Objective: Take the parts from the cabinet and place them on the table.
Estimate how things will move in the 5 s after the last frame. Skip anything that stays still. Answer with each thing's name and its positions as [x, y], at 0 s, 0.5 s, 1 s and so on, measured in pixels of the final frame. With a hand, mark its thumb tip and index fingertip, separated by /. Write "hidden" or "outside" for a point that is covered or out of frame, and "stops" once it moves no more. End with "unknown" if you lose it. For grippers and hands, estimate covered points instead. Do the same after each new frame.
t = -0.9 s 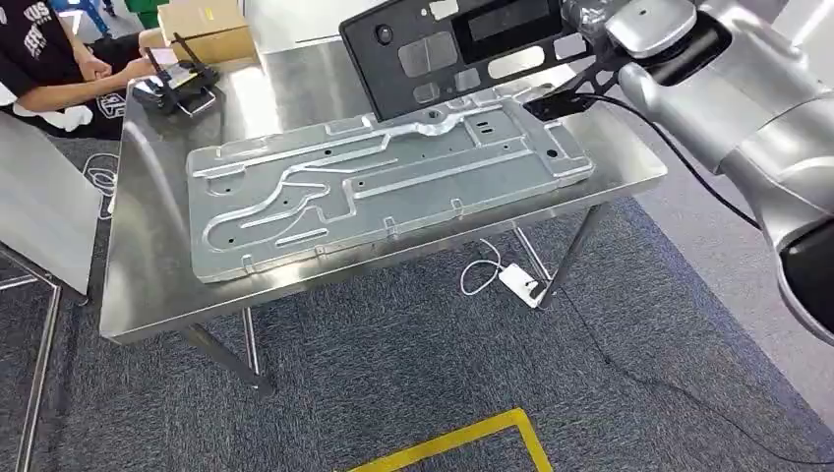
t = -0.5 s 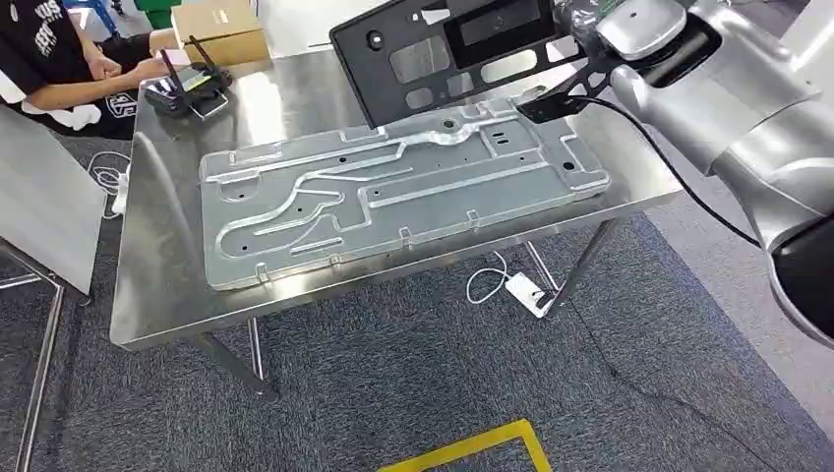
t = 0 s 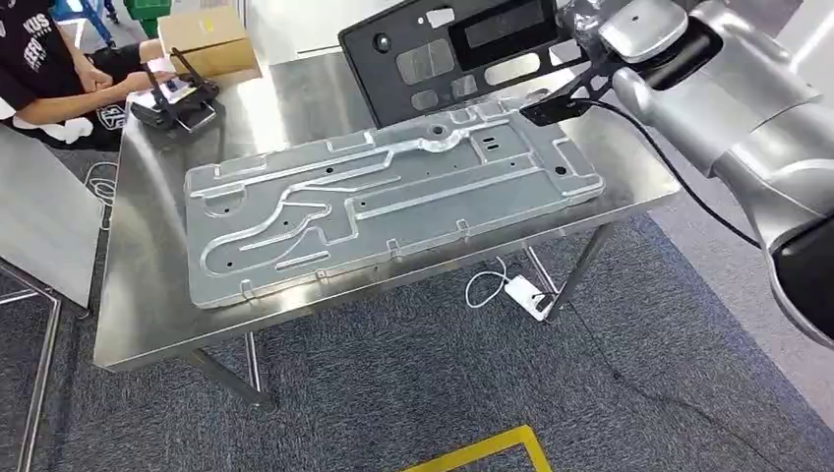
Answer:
black plastic license plate holder: [507, 33] [520, 41] [540, 53] [562, 69] [577, 85] [593, 96] [599, 101] [569, 83] [531, 87] [493, 110] [455, 133]
silver five-fingered robot hand: [569, 39]/[558, 12] [581, 51]/[571, 24] [600, 67]/[590, 39] [620, 82]/[610, 53] [634, 102]/[624, 76] [648, 115]/[639, 89] [654, 122]/[644, 95] [626, 100]/[616, 74] [589, 103]/[579, 76] [550, 126]/[540, 98] [511, 150]/[502, 120]
human hand on the left: [108, 78]/[107, 86] [111, 75]/[110, 84] [109, 86]/[107, 95] [113, 87]/[111, 96] [108, 91]/[106, 100] [112, 86]/[109, 95] [110, 92]/[108, 101] stops
human hand on the right: [156, 72]/[169, 76] [163, 70]/[176, 75] [159, 80]/[173, 84] [164, 80]/[177, 85] [158, 83]/[172, 89] [166, 76]/[179, 85] [164, 83]/[177, 90] stops

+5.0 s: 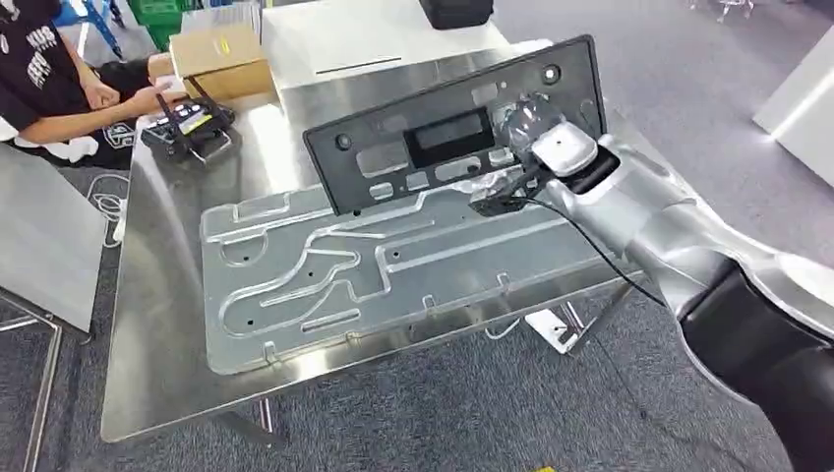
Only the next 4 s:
black plastic license plate holder: [455, 133] [466, 195] [467, 204] [480, 203] [469, 192] [481, 171] [461, 138] [467, 113] [448, 89]
silver five-fingered robot hand: [511, 150]/[502, 120] [489, 184]/[483, 129] [485, 191]/[481, 128] [494, 171]/[493, 110] [525, 141]/[536, 76] [537, 129]/[549, 61] [558, 108]/[572, 38] [569, 104]/[584, 35] [580, 112]/[596, 46]
human hand on the left: [115, 93]/[112, 103] [121, 90]/[119, 100] [123, 91]/[120, 102] [126, 85]/[123, 95] [86, 20]/[81, 10] [102, 12]/[98, 3] [102, 4]/[96, 0] outside outside
human hand on the right: [169, 83]/[182, 91] [174, 80]/[188, 89] [176, 82]/[189, 91] [182, 74]/[194, 85] [181, 80]/[193, 89] [201, 65]/[211, 76] [194, 52]/[205, 64] [210, 36]/[219, 46] [208, 29]/[216, 38]

